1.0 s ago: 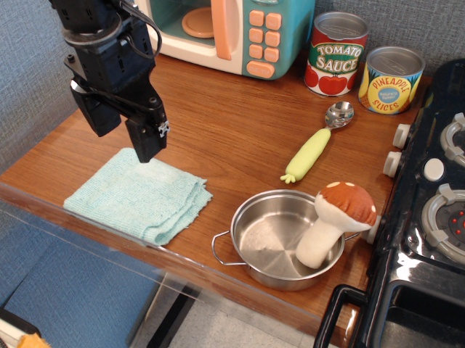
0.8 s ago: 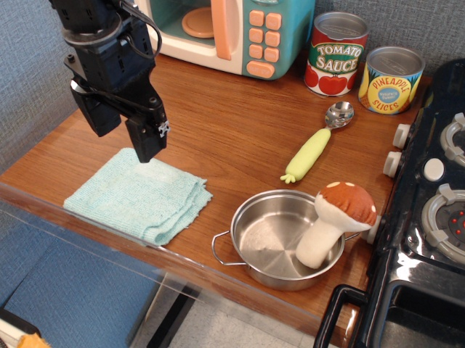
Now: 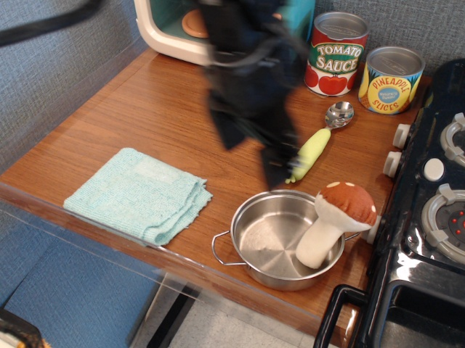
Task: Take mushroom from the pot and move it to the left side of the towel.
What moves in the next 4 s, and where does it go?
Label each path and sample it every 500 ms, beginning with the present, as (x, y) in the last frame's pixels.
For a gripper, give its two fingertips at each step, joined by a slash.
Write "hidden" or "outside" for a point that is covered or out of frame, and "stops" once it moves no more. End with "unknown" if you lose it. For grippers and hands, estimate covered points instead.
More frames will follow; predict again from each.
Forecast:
plush toy mushroom: (336, 223) (336, 224) (336, 231) (332, 221) (311, 163) (198, 115) (74, 118) (38, 121) (69, 144)
black robot gripper: (233, 145)/(275, 185) (308, 172)/(350, 217) (325, 195)/(365, 241) (325, 192)/(357, 231) (302, 128)/(331, 158) (188, 84)/(218, 109) (66, 88)/(94, 113) (17, 94)/(50, 116) (17, 93)/(56, 110)

